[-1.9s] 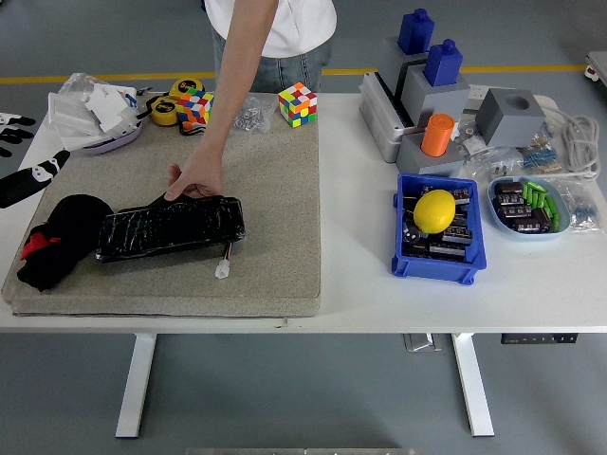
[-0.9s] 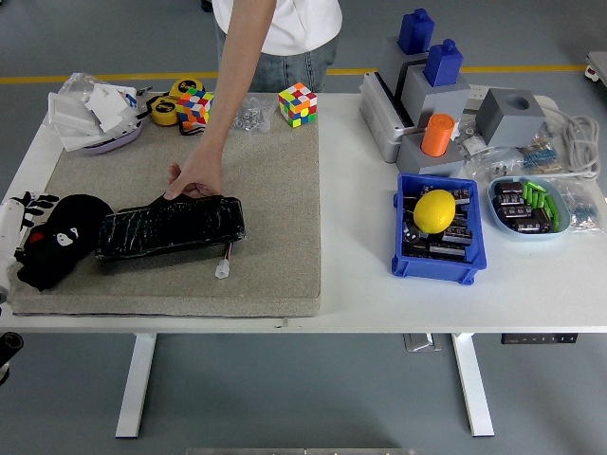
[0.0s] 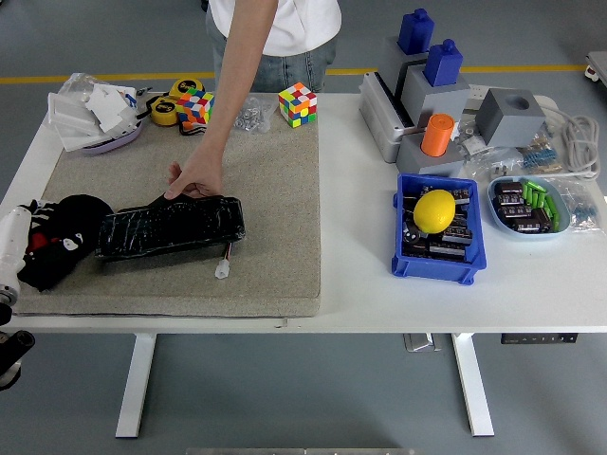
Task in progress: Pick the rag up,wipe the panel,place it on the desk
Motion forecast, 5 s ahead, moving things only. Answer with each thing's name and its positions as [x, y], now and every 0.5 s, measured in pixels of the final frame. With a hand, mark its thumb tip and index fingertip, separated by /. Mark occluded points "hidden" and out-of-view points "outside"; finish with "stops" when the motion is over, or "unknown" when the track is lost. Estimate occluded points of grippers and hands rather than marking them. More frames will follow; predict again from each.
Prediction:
black and red rag: [63, 239] [62, 240] [58, 243] [58, 226] [71, 215] [87, 220] [117, 220] [152, 220] [188, 221] [210, 222] [203, 220]
left white and black robot hand: [92, 236]/[63, 208] [89, 235]/[60, 209] [83, 232]/[51, 212] [83, 216]/[53, 193] [98, 207]/[69, 181] [113, 212]/[86, 185] [142, 212]/[117, 184] [178, 214]/[156, 184] [216, 217]/[197, 185] [239, 219]/[223, 187] [232, 217]/[215, 185]

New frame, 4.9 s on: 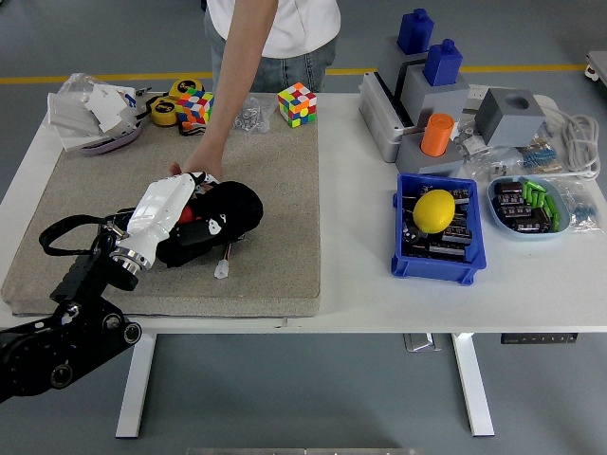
black and red rag: [209, 221] [182, 218] [149, 217] [112, 216] [98, 217] [105, 218] [135, 217] [169, 218] [192, 219] [181, 218] [161, 217]
left white and black robot hand: [237, 218]/[221, 186] [209, 213]/[193, 181] [174, 210]/[154, 179] [137, 208]/[112, 178] [124, 208]/[97, 179] [132, 210]/[105, 180] [162, 209]/[138, 179] [197, 212]/[177, 180] [219, 215]/[202, 182] [209, 213]/[192, 181] [188, 210]/[169, 179]

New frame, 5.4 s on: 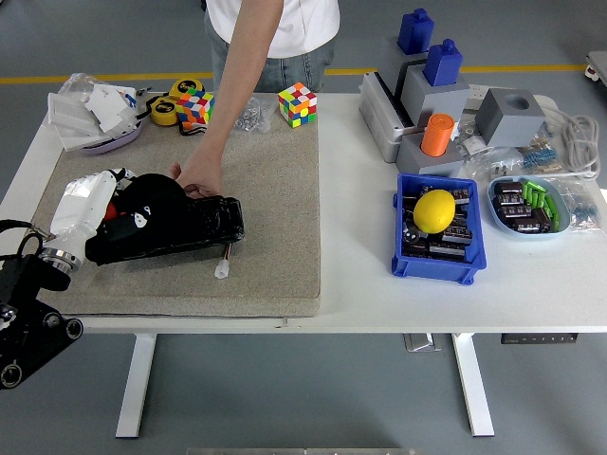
black and red rag: [136, 217] [107, 218] [112, 217] [133, 217] [167, 219] [190, 221] [193, 224] [159, 221] [124, 223] [93, 225] [60, 222]
left white and black robot hand: [162, 209]/[140, 179] [132, 210]/[108, 181] [138, 209]/[114, 180] [160, 210]/[137, 180] [194, 213]/[175, 182] [218, 216]/[201, 184] [221, 219]/[204, 187] [186, 216]/[167, 184] [150, 217]/[128, 187] [120, 217]/[93, 188] [87, 213]/[57, 185]

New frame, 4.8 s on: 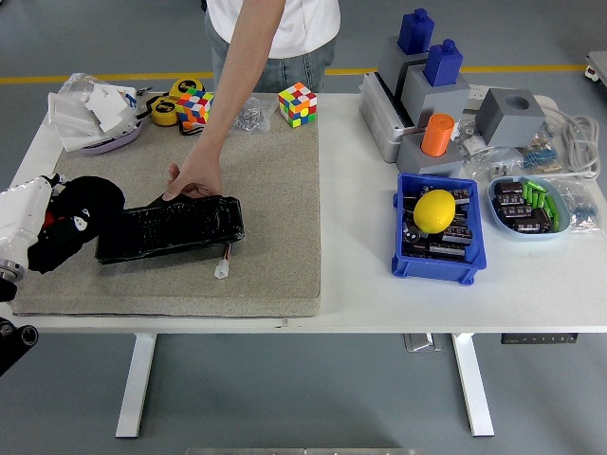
black and red rag: [75, 222] [37, 222] [33, 232] [34, 241] [38, 243] [50, 244] stops
left white and black robot hand: [101, 213]/[73, 185] [64, 211]/[32, 185] [63, 221]/[29, 195] [63, 230]/[29, 205] [64, 232]/[41, 205] [72, 222]/[36, 190] [71, 217]/[35, 185] [71, 193]/[34, 160] [74, 151]/[32, 115] [44, 134]/[1, 105] [40, 130]/[0, 102]

